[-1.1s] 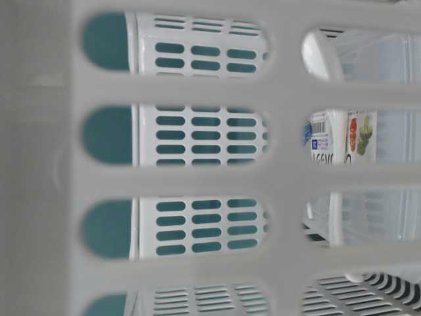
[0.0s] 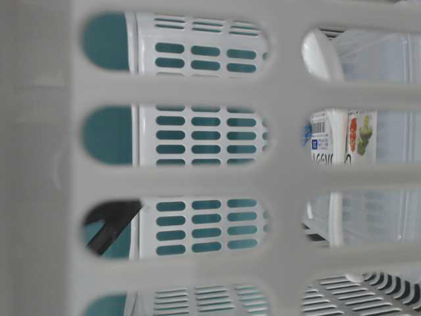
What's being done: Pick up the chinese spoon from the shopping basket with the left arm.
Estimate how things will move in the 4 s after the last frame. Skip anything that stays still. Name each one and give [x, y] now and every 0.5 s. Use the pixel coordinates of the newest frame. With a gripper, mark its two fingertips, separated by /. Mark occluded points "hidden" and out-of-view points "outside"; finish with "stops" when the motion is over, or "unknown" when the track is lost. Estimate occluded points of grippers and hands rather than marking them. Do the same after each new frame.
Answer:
white chinese spoon: [331, 135] [331, 135] [335, 134] [340, 133] [237, 120] hidden hidden hidden hidden
black robot gripper: [142, 203]/[137, 196] [245, 166]/[237, 189] [315, 148]/[306, 173] [362, 142]/[354, 151] [253, 142]/[249, 149] outside outside outside outside

